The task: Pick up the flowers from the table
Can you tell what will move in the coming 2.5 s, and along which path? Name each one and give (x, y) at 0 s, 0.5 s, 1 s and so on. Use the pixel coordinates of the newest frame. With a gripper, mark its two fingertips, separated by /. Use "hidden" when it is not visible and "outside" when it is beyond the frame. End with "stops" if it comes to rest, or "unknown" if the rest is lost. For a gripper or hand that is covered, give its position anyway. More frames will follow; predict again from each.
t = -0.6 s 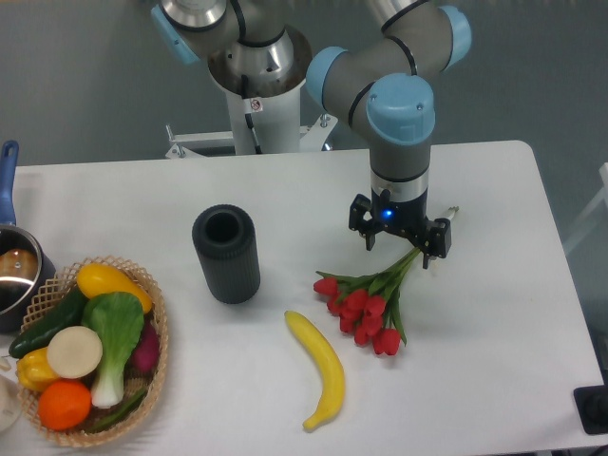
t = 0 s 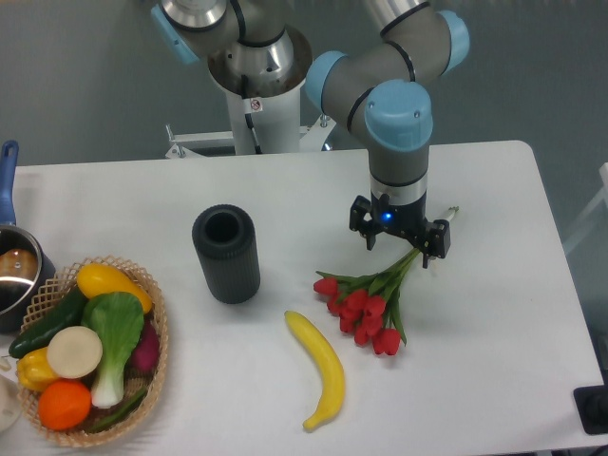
red tulip bouquet: (380, 289) (380, 289) (380, 289) (379, 288) (396, 286) (419, 283)
gripper: (427, 261)/(375, 245) (415, 275)/(369, 254) (408, 289)/(365, 266) (383, 281)/(383, 281) (395, 271)/(395, 271) (433, 255)/(433, 255)

